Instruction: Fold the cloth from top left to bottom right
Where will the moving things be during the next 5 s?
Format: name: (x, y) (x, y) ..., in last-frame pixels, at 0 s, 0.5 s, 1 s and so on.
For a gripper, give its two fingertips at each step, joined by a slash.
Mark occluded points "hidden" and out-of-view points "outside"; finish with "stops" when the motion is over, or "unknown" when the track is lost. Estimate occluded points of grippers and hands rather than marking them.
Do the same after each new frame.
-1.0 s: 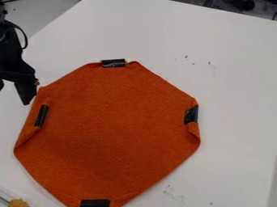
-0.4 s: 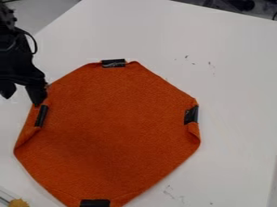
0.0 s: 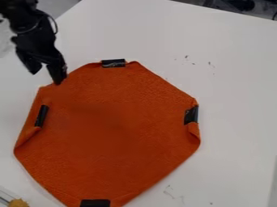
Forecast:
orange cloth with black tape: (107, 131) (107, 131) (107, 131) (107, 130) (108, 130) (109, 126) (109, 119) (107, 115) (107, 119) (107, 126) (107, 127)
black robot gripper: (34, 74)/(58, 85) (69, 50)/(89, 61) (85, 47)/(104, 57) (95, 54)/(113, 64) (106, 61)/(122, 70) (112, 63)/(120, 68) (109, 57)/(115, 60) (100, 51)/(105, 54) (96, 67)/(101, 70) (97, 95)/(102, 97) (95, 105)/(100, 107)

